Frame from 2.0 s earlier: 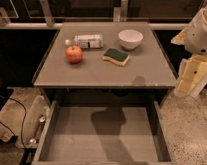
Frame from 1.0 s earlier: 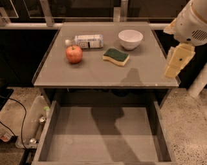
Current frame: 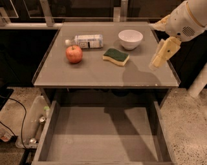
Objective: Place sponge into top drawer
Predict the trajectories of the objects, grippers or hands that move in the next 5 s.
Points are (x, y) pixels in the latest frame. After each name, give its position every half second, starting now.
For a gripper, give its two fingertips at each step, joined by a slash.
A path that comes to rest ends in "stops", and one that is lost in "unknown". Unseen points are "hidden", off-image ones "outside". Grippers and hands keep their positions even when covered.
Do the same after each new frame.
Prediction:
robot gripper: (152, 68)/(151, 25) (148, 68)/(148, 28) (137, 69)/(140, 36) (130, 69)/(135, 44) (124, 69)/(131, 48) (120, 70)/(128, 50) (116, 70)/(126, 48) (116, 68)/(125, 49) (116, 65)/(122, 53) stops

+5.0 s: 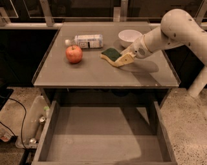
green and yellow sponge: (113, 57) (113, 56) (116, 54) (126, 54) (138, 60) (148, 72) (152, 85) (145, 100) (135, 111) (127, 120) (121, 125)
robot gripper: (116, 64)/(121, 53) (117, 63)/(121, 53) (121, 61)/(125, 51) (131, 63)/(135, 50) (146, 70)/(148, 55) (155, 83)/(158, 67) (159, 97)/(162, 80) (151, 112)/(155, 96) (141, 123)/(145, 106) (131, 132)/(136, 116) (124, 137)/(129, 122)

